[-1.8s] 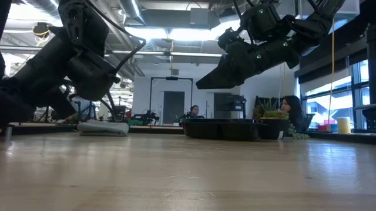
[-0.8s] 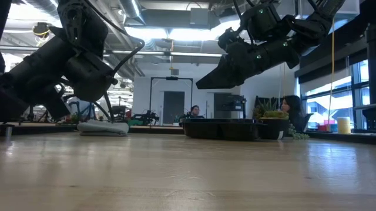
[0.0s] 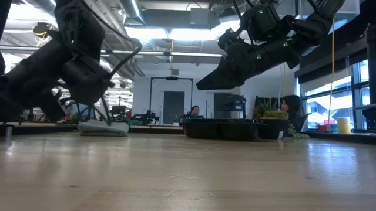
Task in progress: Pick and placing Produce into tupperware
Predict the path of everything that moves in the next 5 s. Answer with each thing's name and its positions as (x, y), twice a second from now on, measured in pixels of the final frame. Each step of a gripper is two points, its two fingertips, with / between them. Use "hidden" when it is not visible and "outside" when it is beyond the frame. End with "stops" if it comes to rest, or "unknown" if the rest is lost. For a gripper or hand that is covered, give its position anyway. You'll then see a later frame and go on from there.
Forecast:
yellow lemon: hidden hidden hidden hidden hidden (130, 108) (166, 92) (179, 85) (180, 85) (185, 82) (191, 78)
robot's left gripper: outside outside outside outside (23, 137)/(14, 136) (129, 124)/(124, 116) (173, 107)/(167, 101) (185, 101)/(179, 96) (184, 101)/(178, 96) (190, 98)/(184, 94) (198, 92)/(193, 89)
robot's right gripper: (197, 86)/(198, 87) (197, 86)/(198, 88) (197, 86)/(198, 88) (197, 86)/(198, 88) (197, 85)/(198, 87) (211, 94)/(212, 103) (208, 95)/(211, 104) (199, 78)/(200, 87) (201, 78)/(202, 92) (198, 73)/(203, 99) (192, 64)/(196, 91)

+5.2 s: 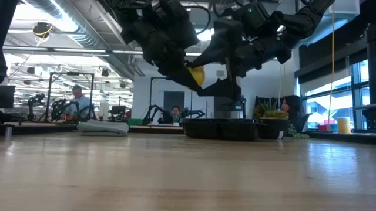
yellow lemon: (194, 76) (195, 72) (196, 67) (200, 62) (198, 60) (196, 59) (196, 57) (207, 83) (239, 108) hidden hidden
robot's left gripper: (201, 90)/(197, 88) (204, 80)/(200, 79) (204, 81)/(200, 80) (209, 72)/(206, 75) (202, 71)/(201, 76) (201, 70)/(200, 74) (202, 68)/(201, 73) (188, 79)/(185, 84) (177, 75)/(175, 78) (175, 76)/(174, 79) (144, 60)/(139, 57)
robot's right gripper: (192, 66)/(198, 93) (187, 61)/(194, 87) (185, 58)/(192, 84) (182, 47)/(189, 74) (183, 51)/(190, 78) (185, 50)/(190, 70) (186, 50)/(189, 66) (193, 73)/(198, 86) (233, 113)/(240, 116) (242, 119)/(253, 120) (225, 102)/(236, 107)

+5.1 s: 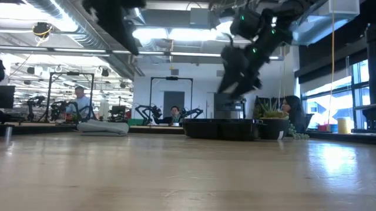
robot's left gripper: (138, 55)/(132, 51) (89, 58)/(82, 50) (39, 69)/(28, 61) outside outside outside outside outside outside (159, 85)/(158, 82) (197, 78)/(199, 77)
robot's right gripper: (219, 94)/(229, 101) (196, 57)/(200, 71) (196, 60)/(201, 72) (197, 62)/(202, 72) (197, 62)/(202, 73) (191, 52)/(197, 65) (190, 51)/(196, 64) (190, 51)/(196, 65) (190, 51)/(198, 67) (234, 96)/(243, 103) (240, 99)/(250, 106)

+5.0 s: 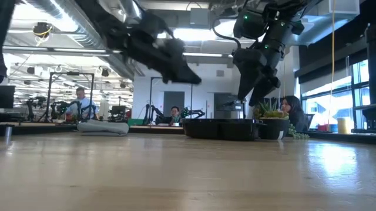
robot's left gripper: (198, 82)/(200, 81) (206, 100)/(208, 99) (205, 101)/(208, 99) (170, 43)/(171, 40) (136, 36)/(135, 33) (126, 47)/(125, 43) (117, 51)/(116, 47) (110, 59)/(110, 55) (104, 60)/(105, 57) (105, 68)/(106, 65) (105, 67)/(106, 65)
robot's right gripper: (239, 99)/(250, 106) (240, 100)/(251, 106) (241, 100)/(252, 106) (231, 68)/(238, 75) (243, 44)/(247, 53) (266, 44)/(267, 54) (282, 47)/(281, 57) (289, 47)/(288, 59) (289, 50)/(288, 61) (289, 47)/(288, 57) (290, 61)/(289, 70)

